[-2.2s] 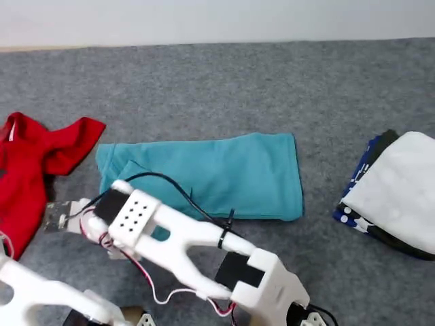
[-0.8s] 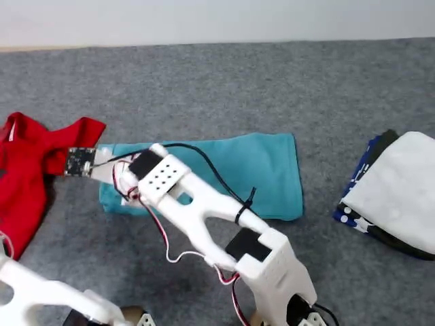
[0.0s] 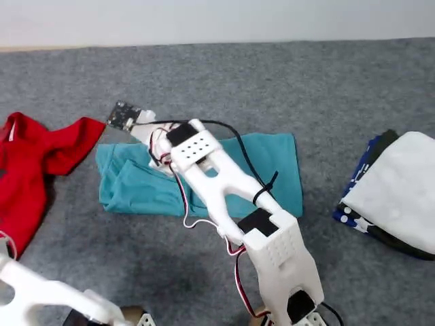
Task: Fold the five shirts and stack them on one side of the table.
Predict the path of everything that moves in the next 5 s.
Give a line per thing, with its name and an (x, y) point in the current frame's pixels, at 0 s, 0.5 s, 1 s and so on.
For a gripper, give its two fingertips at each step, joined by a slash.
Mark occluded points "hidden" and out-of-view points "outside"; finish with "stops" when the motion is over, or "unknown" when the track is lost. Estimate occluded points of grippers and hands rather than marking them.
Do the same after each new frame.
teal shirt: (201, 177) (201, 177) (201, 177) (201, 177) (201, 177) (201, 177) (203, 177) (237, 173) (218, 171) (206, 172) (195, 173)
right gripper: (166, 163)/(171, 158) (165, 182)/(171, 177) (207, 171)/(216, 167) (249, 160)/(261, 157) (265, 167)/(296, 166) (268, 174)/(299, 173) (283, 174)/(291, 174) (311, 156)/(318, 157) (250, 137)/(256, 135) (213, 146)/(219, 142) (177, 154)/(182, 150)

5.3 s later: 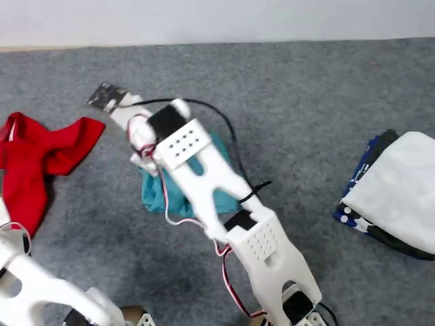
teal shirt: (188, 173) (186, 176) (184, 178) (183, 179) (182, 179) (182, 179) (182, 179) (182, 179) (181, 180) (180, 177) (181, 172)
left gripper: (22, 264)/(8, 268) (22, 264)/(8, 268) (22, 264)/(8, 268) (22, 264)/(8, 268) (22, 264)/(8, 268) (22, 264)/(8, 268) (22, 264)/(8, 268) (22, 263)/(9, 268) (27, 257)/(13, 262) (65, 234)/(51, 235) (99, 219)/(84, 215)
right gripper: (155, 159)/(160, 154) (146, 179)/(151, 173) (138, 198)/(142, 192) (143, 187)/(151, 176) (136, 197)/(146, 183) (136, 198)/(144, 186) (138, 194)/(143, 187) (143, 187)/(147, 182) (150, 170)/(155, 165) (159, 147)/(164, 142) (182, 132)/(187, 128)

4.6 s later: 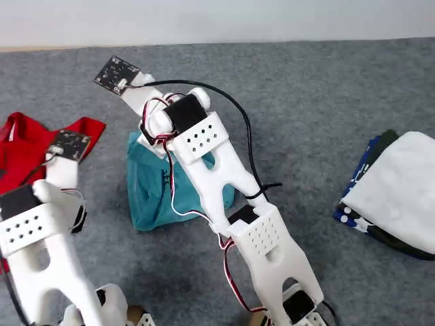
left gripper: (73, 230)/(60, 230) (106, 216)/(90, 212) (135, 207)/(113, 204) (155, 196)/(125, 195) (160, 185)/(138, 185) (137, 174)/(127, 175) (134, 161)/(115, 162) (116, 159)/(92, 162) (58, 180)/(39, 186) (24, 198)/(8, 206) (19, 202)/(4, 211)
right gripper: (160, 143)/(165, 139) (188, 129)/(193, 125) (196, 125)/(201, 121) (199, 123)/(205, 119) (199, 123)/(205, 119) (199, 123)/(205, 119) (195, 123)/(201, 118) (185, 127)/(190, 123) (159, 156)/(164, 152) (137, 189)/(142, 184) (138, 188)/(145, 179)

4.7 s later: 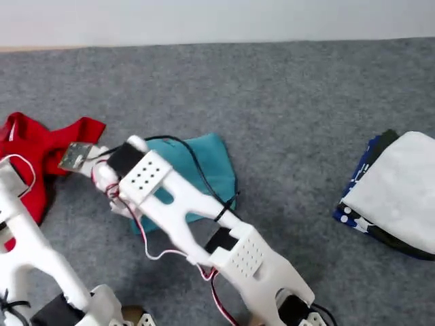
teal shirt: (179, 182) (178, 183) (177, 183) (180, 183) (182, 183) (184, 182) stops
right gripper: (132, 200)/(137, 194) (142, 180)/(151, 170) (186, 151)/(198, 142) (201, 145)/(212, 138) (205, 146)/(215, 140) (197, 158)/(207, 151) (181, 176)/(191, 168) (165, 195)/(175, 185) (149, 224)/(157, 213) (152, 182)/(162, 173) (200, 178)/(220, 168)

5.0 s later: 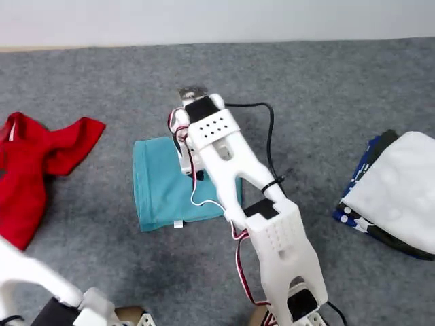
teal shirt: (188, 181) (188, 181) (198, 177) (234, 163) (245, 155) (245, 155) (245, 155) (244, 156) (271, 146) (327, 137) (367, 158)
right gripper: (200, 178)/(220, 168) (206, 187)/(237, 181) (222, 181)/(236, 175) (263, 150)/(272, 144) (271, 133)/(283, 126) (261, 134)/(293, 139) (235, 159)/(277, 174) (242, 158)/(263, 168) (276, 142)/(286, 145) (335, 130)/(343, 134) (384, 158)/(388, 163)

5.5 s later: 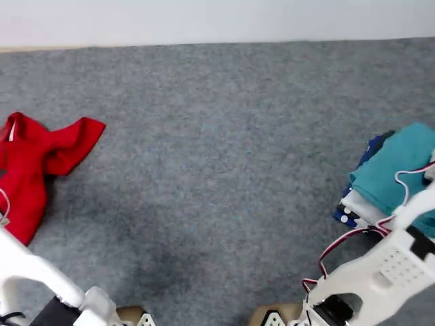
teal shirt: (406, 179) (406, 184) (406, 184) (406, 184) (406, 184) (406, 184) (404, 186) (404, 186) (404, 186) (403, 187) (398, 191)
red shirt: (31, 177) (31, 177) (31, 177) (31, 177) (31, 177) (31, 177) (31, 177) (31, 177) (31, 177) (30, 174) (29, 162)
left gripper: outside outside outside outside outside outside outside outside (17, 226)/(2, 230) (30, 228)/(6, 231) (24, 212)/(10, 213)
right gripper: (432, 185)/(434, 192) outside (412, 174)/(428, 185) outside outside outside (419, 221)/(432, 230) (401, 197)/(413, 204) (361, 208)/(372, 213) (346, 207)/(358, 211) (345, 206)/(356, 210)

